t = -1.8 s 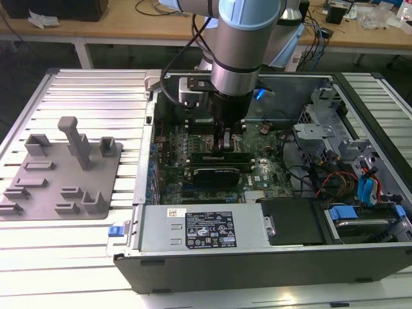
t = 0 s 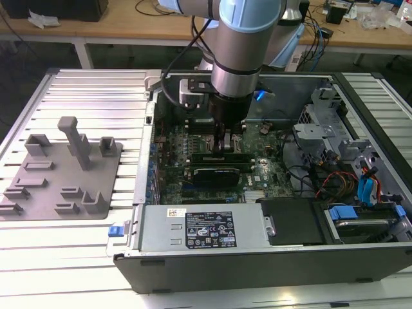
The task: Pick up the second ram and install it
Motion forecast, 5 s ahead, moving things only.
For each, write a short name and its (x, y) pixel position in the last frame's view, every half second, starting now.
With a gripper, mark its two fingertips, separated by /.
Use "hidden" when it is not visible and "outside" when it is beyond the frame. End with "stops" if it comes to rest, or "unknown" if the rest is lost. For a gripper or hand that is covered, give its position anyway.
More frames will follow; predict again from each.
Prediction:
gripper: (211, 167)/(211, 167) (211, 169)/(211, 169) (210, 169)/(210, 169) (211, 166)/(211, 169) (214, 162)/(214, 164) (218, 162)/(218, 164) (221, 163)/(221, 163) stops

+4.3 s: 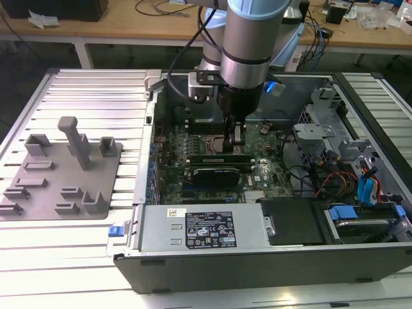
gripper: (221, 162)/(221, 162) (221, 161)/(221, 161) (230, 161)/(230, 161) (238, 161)/(238, 161) (242, 162)/(242, 162) (243, 163)/(243, 163) (242, 164)/(242, 164) stops

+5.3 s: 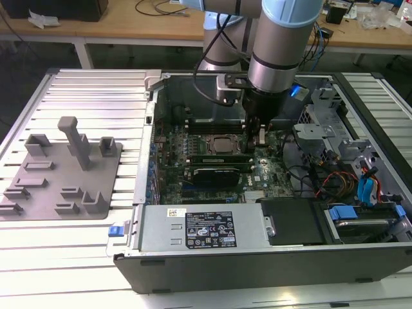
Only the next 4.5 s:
gripper: (243, 163)/(243, 163) (242, 163)/(242, 163) (224, 163)/(224, 163) (205, 163)/(205, 163) (198, 165)/(198, 165) (197, 166)/(197, 166) (197, 167)/(197, 167) (197, 167)/(197, 167) (197, 166)/(197, 166) (197, 160)/(197, 160)

